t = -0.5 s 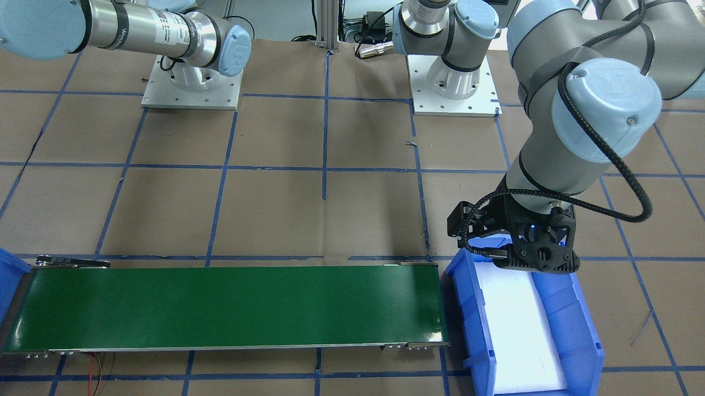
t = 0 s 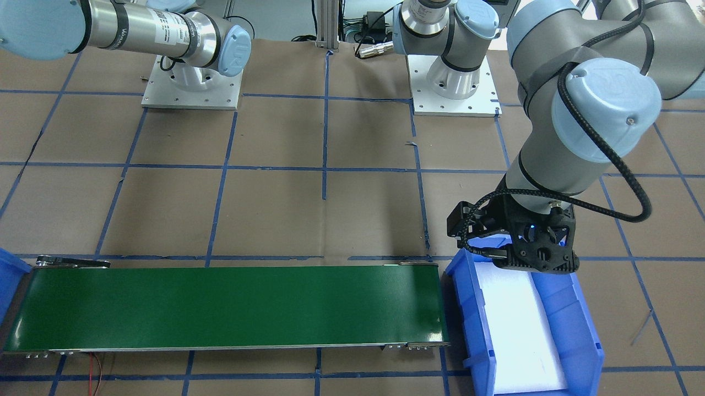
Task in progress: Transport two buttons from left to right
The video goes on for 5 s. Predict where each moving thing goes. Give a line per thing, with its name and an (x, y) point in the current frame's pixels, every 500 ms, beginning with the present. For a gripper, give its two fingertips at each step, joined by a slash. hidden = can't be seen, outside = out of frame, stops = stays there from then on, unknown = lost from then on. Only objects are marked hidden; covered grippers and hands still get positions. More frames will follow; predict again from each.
robot's right gripper: outside outside outside outside outside outside outside (39, 356)/outside (136, 284)/(70, 305) (169, 193)/(110, 200) (193, 144)/(138, 148)

